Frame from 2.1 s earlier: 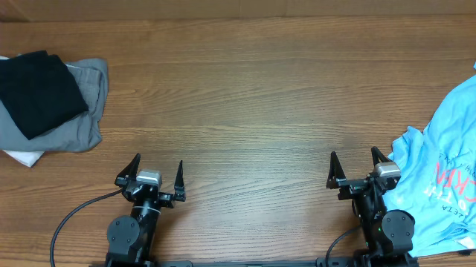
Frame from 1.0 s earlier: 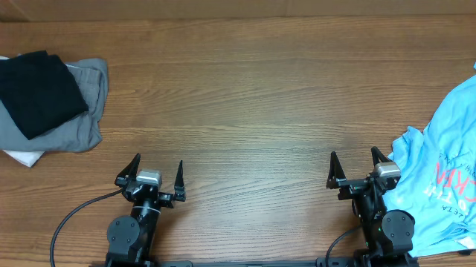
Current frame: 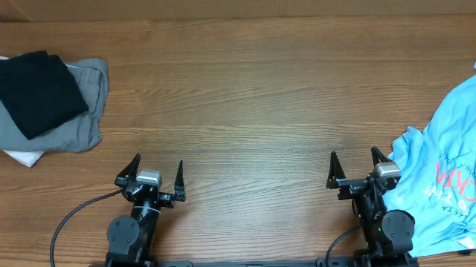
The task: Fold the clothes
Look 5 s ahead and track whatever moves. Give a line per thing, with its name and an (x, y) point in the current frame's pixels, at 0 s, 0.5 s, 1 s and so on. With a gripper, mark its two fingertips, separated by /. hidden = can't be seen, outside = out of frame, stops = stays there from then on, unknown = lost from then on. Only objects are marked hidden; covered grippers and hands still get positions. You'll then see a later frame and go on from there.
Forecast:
light blue printed T-shirt: (448, 174) (448, 174) (448, 174) (448, 174) (448, 174) (446, 173) (443, 172) (443, 172) (438, 167) (417, 147) (397, 127)
black garment: hidden hidden hidden hidden hidden hidden (435, 215) (435, 215) (433, 214) (425, 209) (418, 205)
robot's left gripper: (141, 155)/(180, 161) (141, 155)/(180, 161) (140, 155)/(180, 161) (136, 162)/(176, 165) (133, 143)/(175, 144) (136, 138)/(177, 138) stops
robot's right gripper: (334, 153)/(372, 149) (334, 153)/(372, 149) (334, 152)/(373, 148) (338, 155)/(376, 154) (350, 139)/(392, 143) (341, 117)/(380, 121) (381, 134)/(413, 156) (384, 144)/(403, 160) (395, 153)/(395, 153) (410, 100)/(411, 100) (304, 75)/(304, 75)

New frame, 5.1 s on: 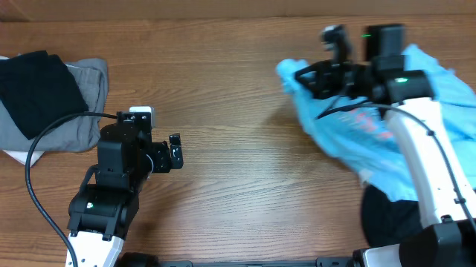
light blue printed T-shirt: (394, 125) (370, 121) (361, 122) (358, 125) (358, 125) (366, 120) (352, 111) (340, 106) (321, 105) (289, 104) (272, 111)
black garment: (416, 204) (402, 203) (400, 203) (400, 203) (400, 203) (400, 203) (382, 199) (368, 196) (377, 185) (398, 168) (416, 159)
robot's left gripper: (137, 137)/(177, 136) (137, 137)/(177, 136) (141, 129)/(181, 128) (218, 139)/(249, 138) (269, 160)/(295, 154) (272, 126)/(272, 126) (221, 69)/(221, 69) (205, 75)/(206, 74) (186, 89)/(186, 89) (139, 90)/(139, 90) (140, 97)/(141, 96)
robot's right gripper: (291, 78)/(291, 78) (260, 65)/(260, 65) (293, 64)/(328, 69) (401, 106)/(432, 136) (399, 108)/(431, 137) (395, 121)/(427, 150) (378, 155)/(394, 170) (351, 180)/(352, 182) (351, 172)/(352, 173) (440, 169)/(440, 169) (402, 126)/(402, 126)

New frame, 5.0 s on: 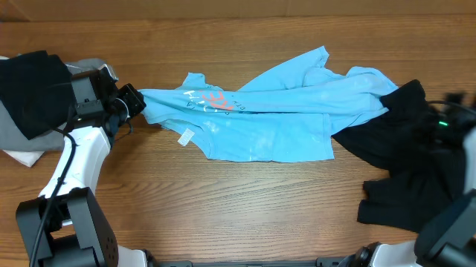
light blue printed T-shirt: (272, 111) (272, 111) (272, 109) (270, 110) (268, 111) (268, 111) (260, 108) (241, 103) (229, 100) stops
black garment: (416, 159) (416, 159) (427, 154) (438, 162) (445, 169) (445, 165) (447, 159) stops
robot's left gripper: (140, 97)/(141, 96) (140, 97)/(141, 96) (135, 102)/(135, 102) (130, 104)/(130, 104) (131, 107)/(131, 106) (131, 108)/(132, 107) (131, 111)/(133, 110) (121, 88)/(121, 88) (91, 75)/(124, 58) (177, 129)/(207, 115) (207, 162)/(231, 144)
robot's right gripper: (402, 126)/(402, 126) (350, 131)/(350, 131) (412, 118)/(412, 118) (467, 138)/(470, 145) (406, 115)/(411, 120) (416, 111)/(421, 114) outside (453, 84)/(470, 103) (422, 82)/(440, 101) (413, 87)/(432, 105) (413, 87)/(432, 105)

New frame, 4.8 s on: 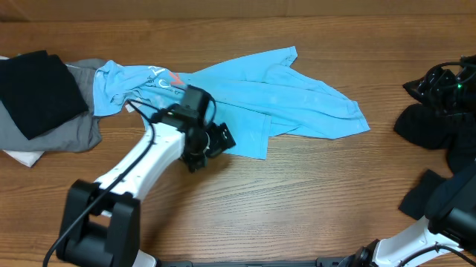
light blue printed T-shirt: (231, 101) (231, 101) (231, 101) (228, 107) (224, 116) (222, 122) (222, 122) (222, 123) (227, 129) (241, 145) (240, 145)
robot's left gripper: (206, 163)/(232, 146) (207, 158)/(228, 140) (220, 143)/(220, 142) (197, 163)/(197, 163) (156, 181)/(156, 181) (153, 185)/(153, 185) (153, 185)/(153, 185) (153, 185)/(153, 185) (148, 194)/(149, 194) (145, 200)/(146, 200) (146, 191)/(146, 191)
robot's right gripper: (413, 87)/(432, 106) (412, 87)/(432, 106) (412, 87)/(432, 106) (406, 97)/(425, 117) (346, 142)/(364, 156) (345, 129)/(360, 141) (354, 134)/(361, 140) (357, 133)/(360, 135) (380, 163)/(380, 163) (392, 182)/(392, 182) (386, 177)/(386, 178)

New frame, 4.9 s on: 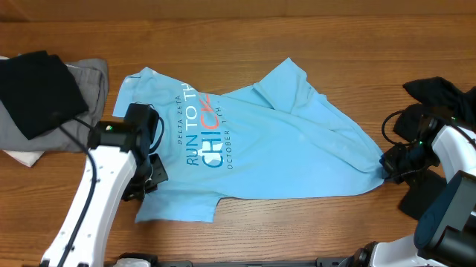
light blue printed T-shirt: (239, 145) (241, 145) (241, 145) (241, 145) (248, 138) (255, 131) (266, 129) (272, 128) stops
robot's left gripper: (145, 192)/(146, 192) (146, 191)/(147, 191) (148, 186)/(148, 186) (149, 185)/(149, 184) (150, 184)/(150, 184) (151, 179)/(151, 178) (155, 162)/(156, 162) (154, 167)/(155, 167) (155, 165)/(155, 165) (156, 151)/(156, 151) (155, 152)/(156, 152)
robot's right gripper: (386, 178)/(386, 179) (381, 179)/(388, 186) (367, 93)/(395, 104) (293, 70)/(319, 62) (294, 79)/(300, 77) (335, 46)/(335, 46) (366, 46)/(366, 46) (384, 49)/(398, 63) (339, 59)/(356, 67) (356, 119)/(377, 131) (378, 136)/(397, 154)

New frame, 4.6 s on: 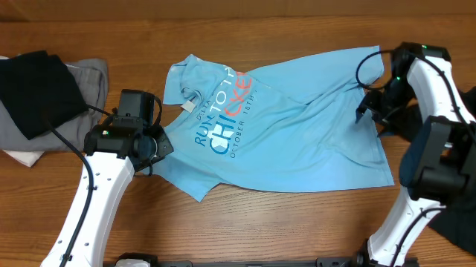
light blue printed T-shirt: (273, 125) (273, 125) (273, 125) (273, 122) (275, 103) (278, 84) (275, 67) (276, 74) (265, 35) (251, 10) (273, 56)
robot's left gripper: (156, 152)/(156, 151) (155, 152)/(156, 152) (155, 152)/(156, 152) (155, 152)/(156, 152) (156, 153)/(156, 153) (142, 100)/(142, 100) (87, 30)/(87, 30) (116, 9)/(117, 9) outside outside (141, 63)/(141, 63)
robot's right gripper: (358, 124)/(379, 137) (374, 148)/(392, 166) (360, 179)/(374, 197) (368, 172)/(372, 178) (367, 187)/(367, 187) (431, 88)/(431, 88) outside (454, 8)/(454, 9) outside outside (433, 66)/(433, 66)

